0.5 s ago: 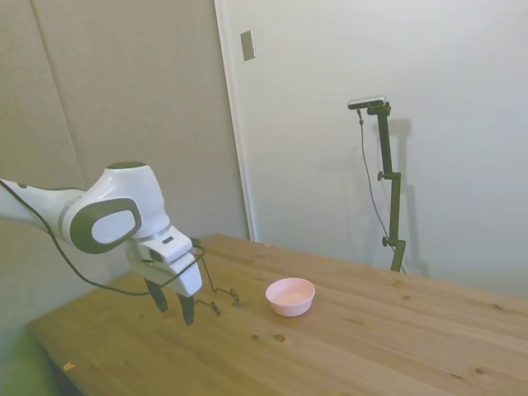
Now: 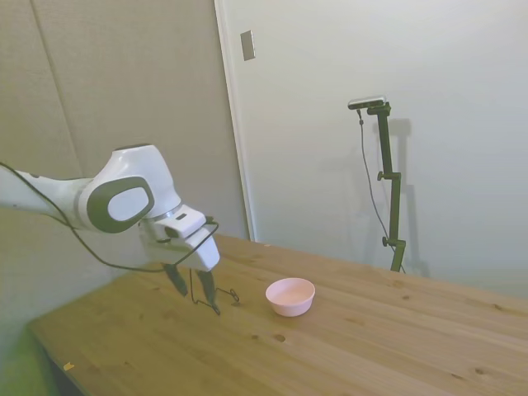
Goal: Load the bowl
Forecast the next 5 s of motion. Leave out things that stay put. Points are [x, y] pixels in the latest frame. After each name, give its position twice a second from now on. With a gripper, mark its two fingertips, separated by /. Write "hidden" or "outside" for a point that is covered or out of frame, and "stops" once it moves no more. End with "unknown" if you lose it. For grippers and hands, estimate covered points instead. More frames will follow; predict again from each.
pink bowl: [290, 297] [290, 297] [290, 297] [290, 297] [295, 299] [298, 299] [267, 277] [227, 249] [209, 258] [212, 264] [211, 272]
gripper: [212, 298]/[187, 292] [271, 278]/[246, 274] [290, 292]/[266, 288] [295, 297]/[272, 293] [291, 298]/[276, 295] [285, 298]/[280, 297] [272, 278]/[272, 278] [212, 240]/[212, 240] [196, 244]/[196, 244] [200, 247]/[200, 247] [200, 255]/[200, 255]

